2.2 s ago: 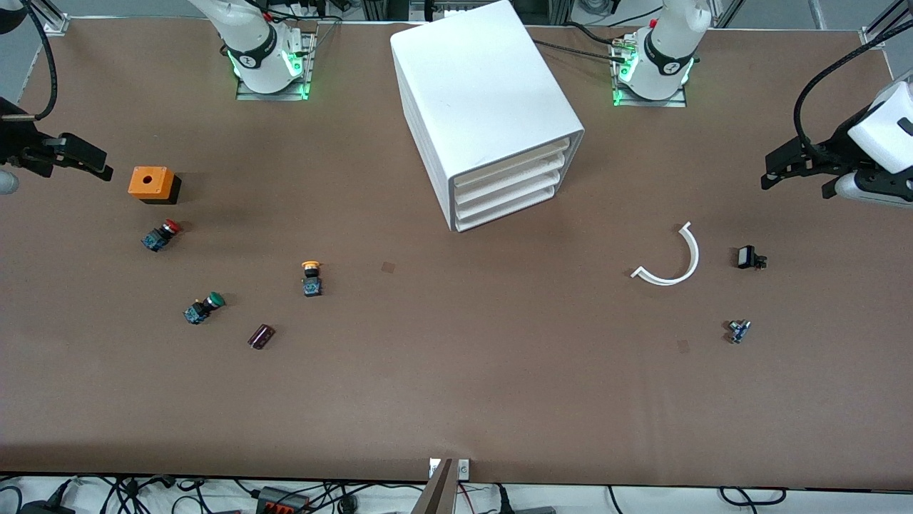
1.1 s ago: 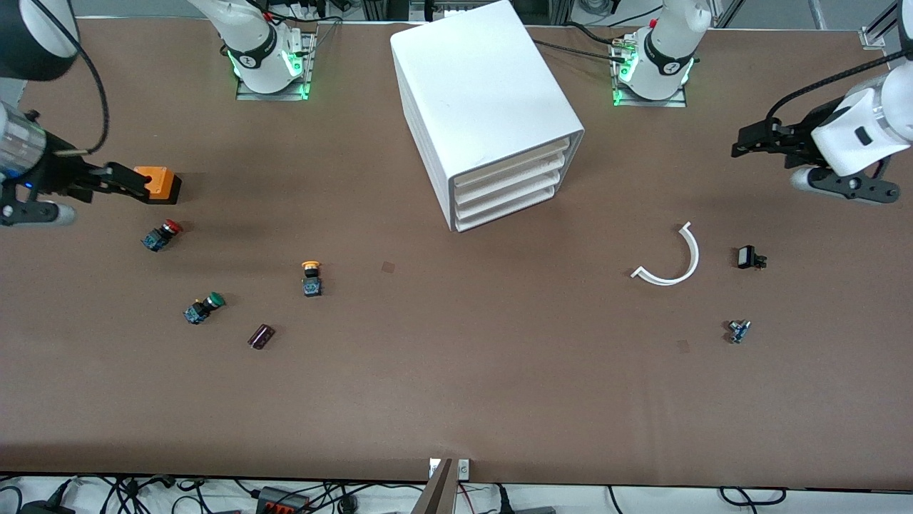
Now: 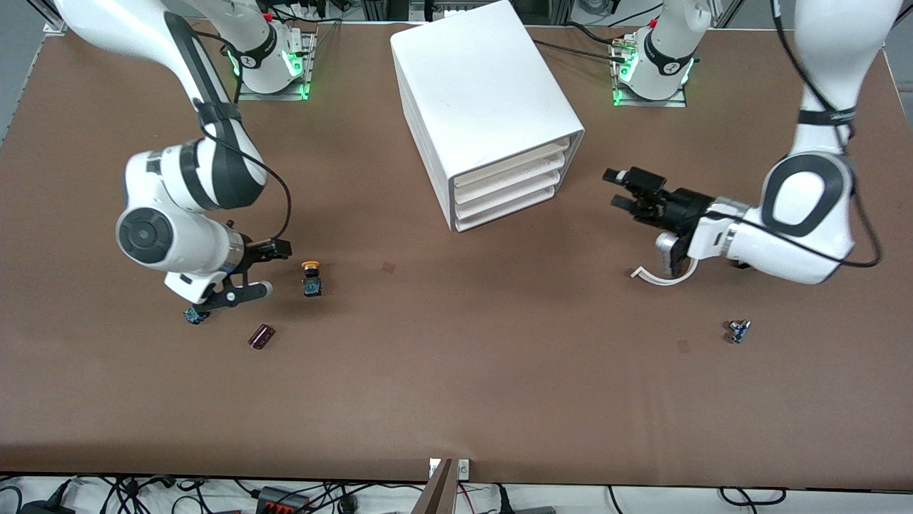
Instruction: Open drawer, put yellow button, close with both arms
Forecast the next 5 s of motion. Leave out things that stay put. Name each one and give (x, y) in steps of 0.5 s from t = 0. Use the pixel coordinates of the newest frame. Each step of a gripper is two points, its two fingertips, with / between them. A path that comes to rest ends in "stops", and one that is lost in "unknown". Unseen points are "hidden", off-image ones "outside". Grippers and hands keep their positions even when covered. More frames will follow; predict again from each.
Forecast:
yellow push button: (311, 278) (311, 278) (311, 278) (311, 278) (311, 278) (306, 284) (298, 293) (298, 296) (452, 224) (475, 216) (503, 205)
white cabinet drawer: (499, 126) (499, 126) (499, 126) (504, 135) (513, 155) (521, 174) (529, 191) stops
robot's left gripper: (605, 174)/(612, 198) (548, 168)/(549, 191) (534, 154)/(533, 171) (528, 153)/(528, 157) (540, 170)/(540, 173) (560, 213)/(560, 217) (568, 217)/(568, 230) (614, 202)/(632, 218) (673, 208)/(717, 220) (692, 231)/(743, 242) (694, 234)/(745, 245)
robot's right gripper: (240, 264)/(282, 255) (262, 281)/(301, 273) (284, 288)/(321, 281) (290, 287)/(327, 281) (294, 285)/(328, 279) (303, 289)/(319, 286) (287, 303)/(306, 299) (304, 300)/(325, 294) (398, 252)/(421, 248) (471, 221)/(493, 216) (500, 211)/(521, 205)

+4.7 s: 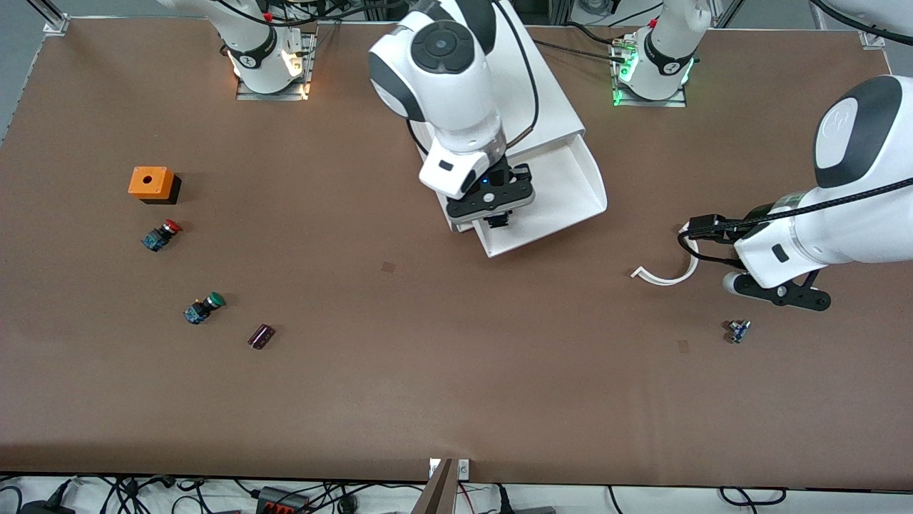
yellow push button: (496, 208) (509, 201) (521, 194) (525, 196) (525, 196) (525, 196) (521, 188) (512, 174) hidden hidden hidden
white cabinet drawer: (529, 191) (529, 191) (529, 191) (529, 191) (529, 191) (529, 191) (526, 184) (518, 168) (506, 140) (500, 126) (499, 126)
robot's left gripper: (693, 233)/(744, 244) (695, 234)/(746, 245) (695, 234)/(746, 245) (694, 234)/(746, 245) (682, 238)/(732, 248) (621, 269)/(667, 266) (557, 263)/(598, 252) (530, 226)/(570, 214) (511, 195)/(549, 183) (502, 179)/(541, 168) (522, 199)/(563, 188)
robot's right gripper: (486, 216)/(507, 210) (505, 209)/(525, 203) (514, 202)/(533, 195) (508, 204)/(537, 193) (476, 205)/(522, 192) (326, 251)/(381, 246) (176, 284)/(231, 287) (129, 273)/(183, 282) (38, 239)/(94, 248) (8, 211)/(69, 216) (27, 199)/(86, 204)

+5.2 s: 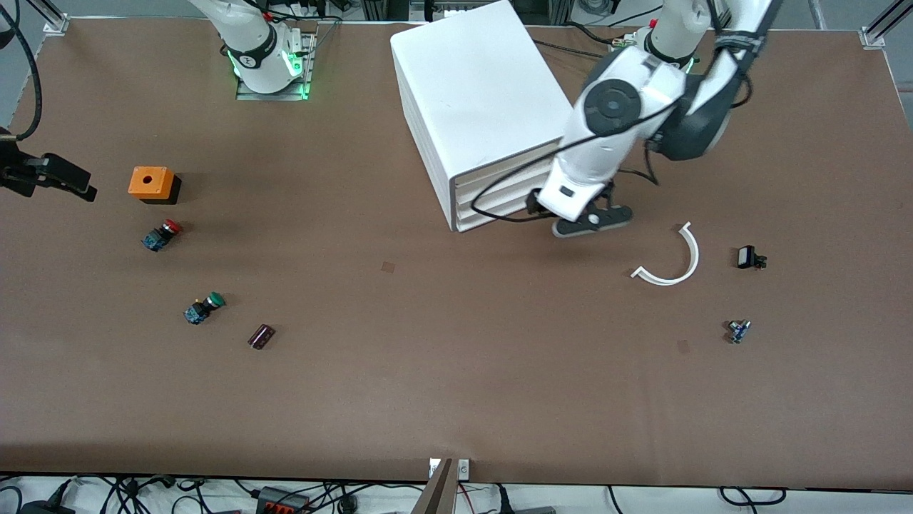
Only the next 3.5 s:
robot's left gripper: (540, 212)/(583, 203) (638, 230)/(689, 232) (722, 212)/(778, 218) (738, 195)/(794, 200) (731, 188)/(787, 194) stops

